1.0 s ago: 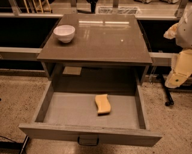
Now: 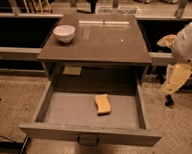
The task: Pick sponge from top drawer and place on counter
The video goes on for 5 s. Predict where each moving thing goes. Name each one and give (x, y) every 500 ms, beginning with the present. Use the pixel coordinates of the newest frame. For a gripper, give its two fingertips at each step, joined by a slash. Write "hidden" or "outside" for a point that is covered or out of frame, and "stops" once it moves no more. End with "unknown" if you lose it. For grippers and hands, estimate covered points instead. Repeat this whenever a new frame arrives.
robot gripper: (157, 43)/(161, 93) (141, 64)/(148, 109) (137, 68)/(144, 111) (131, 69)/(137, 107) (121, 74)/(127, 106) (114, 79)/(120, 108) (110, 82)/(116, 111) (103, 86)/(110, 115) (95, 91)/(104, 119) (95, 94)/(101, 116) (95, 96)/(99, 114)

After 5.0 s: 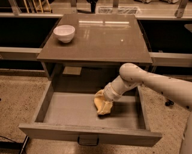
yellow sponge: (102, 105) (100, 98) (99, 91) (102, 83) (104, 79) (101, 69) (101, 50) (102, 37) (104, 36) (104, 37) (104, 35)
robot gripper: (95, 96)/(99, 114) (91, 91)/(97, 108) (88, 85)/(96, 101) (90, 78)/(98, 94) (91, 74)/(99, 91) (88, 65)/(97, 82) (89, 44)/(97, 62) (92, 29)/(98, 47) (96, 29)/(99, 43) (97, 29)/(99, 44) (97, 24)/(98, 42)

